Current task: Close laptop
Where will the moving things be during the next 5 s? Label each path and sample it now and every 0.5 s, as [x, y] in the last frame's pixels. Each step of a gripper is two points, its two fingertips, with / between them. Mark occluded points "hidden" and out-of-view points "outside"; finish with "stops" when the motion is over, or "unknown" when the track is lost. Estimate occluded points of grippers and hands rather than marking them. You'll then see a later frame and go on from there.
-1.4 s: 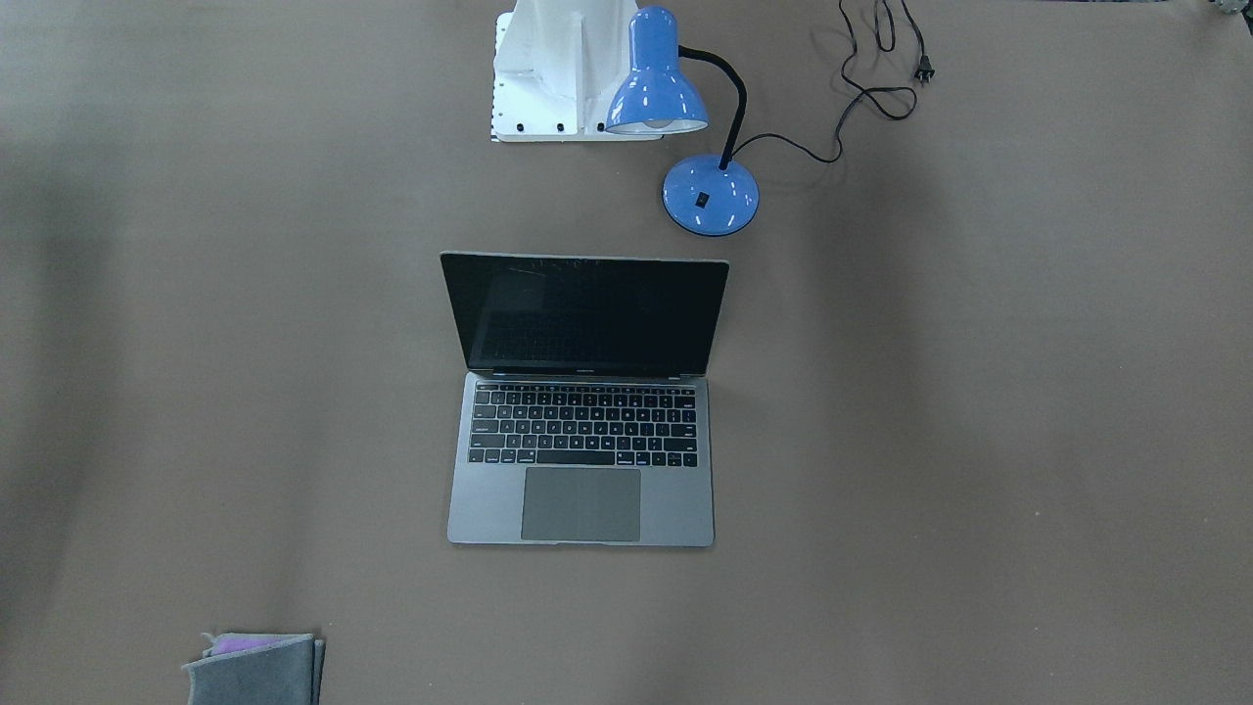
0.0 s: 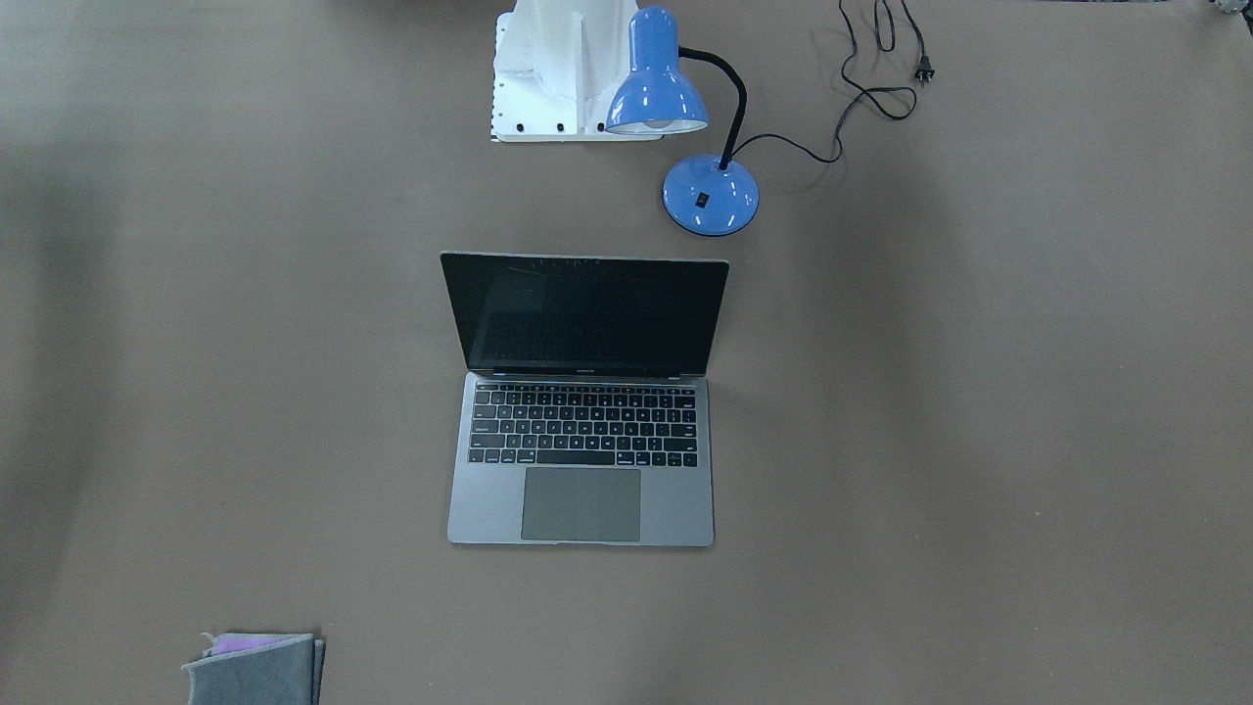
robot's left gripper: outside outside outside outside [1147, 161]/[1072, 146] [904, 161]/[860, 155] [767, 179]/[767, 179] [729, 205]/[729, 205] [712, 236]/[712, 236] [708, 266]/[708, 266] [707, 295]/[707, 295]
robot's right gripper: outside outside outside outside [179, 191]/[91, 214] [364, 174]/[317, 185] [425, 199]/[425, 199] [452, 216]/[452, 216] [456, 229]/[456, 229] [459, 240]/[459, 240] [472, 256]/[472, 256]

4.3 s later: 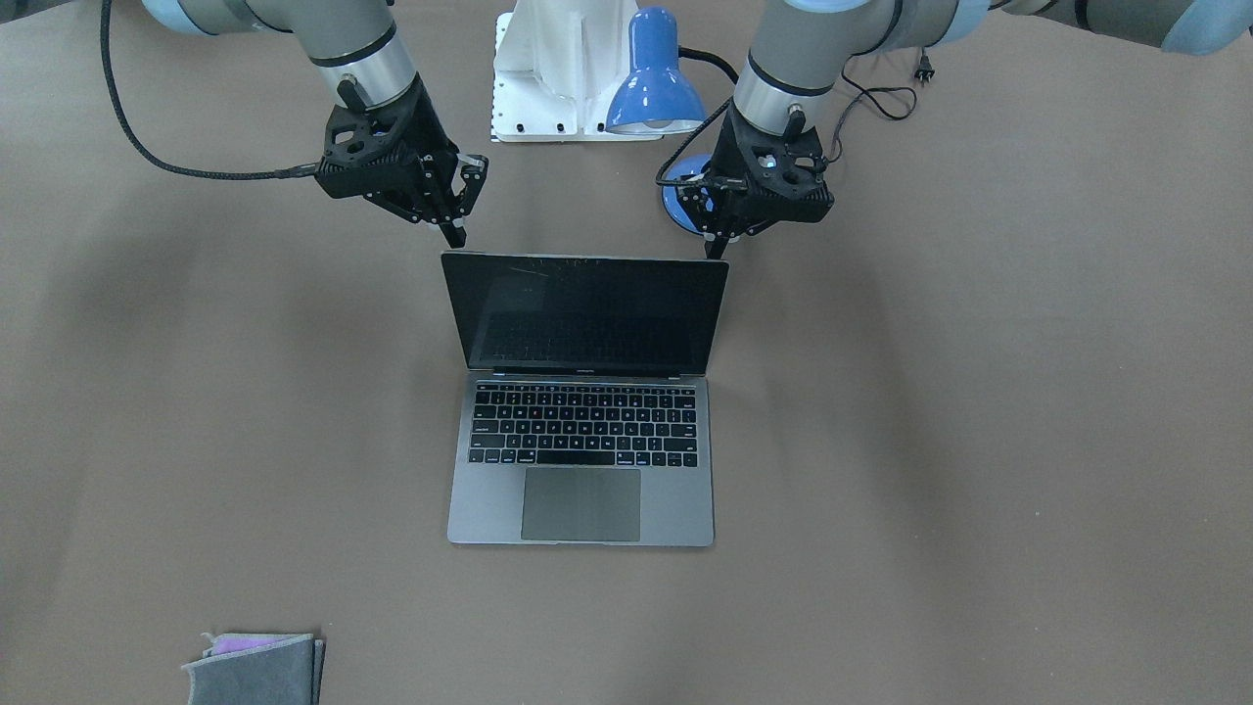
silver laptop: [583, 398] [583, 405] [583, 415] [582, 432] [582, 449] stops
robot's left gripper: [709, 256]/[709, 256] [707, 281]/[707, 281] [705, 321]/[705, 321] [701, 403]/[701, 403] [704, 482]/[704, 482] [712, 499]/[712, 499] [800, 464]/[800, 464] [1102, 340]/[1079, 336] outside outside outside
robot's right gripper: [458, 236]/[458, 236] [466, 246]/[466, 246] [475, 290]/[475, 290] [481, 371]/[481, 371] [484, 449]/[484, 449] [487, 463]/[487, 463] [401, 460]/[401, 460] [28, 417]/[26, 417] outside outside outside

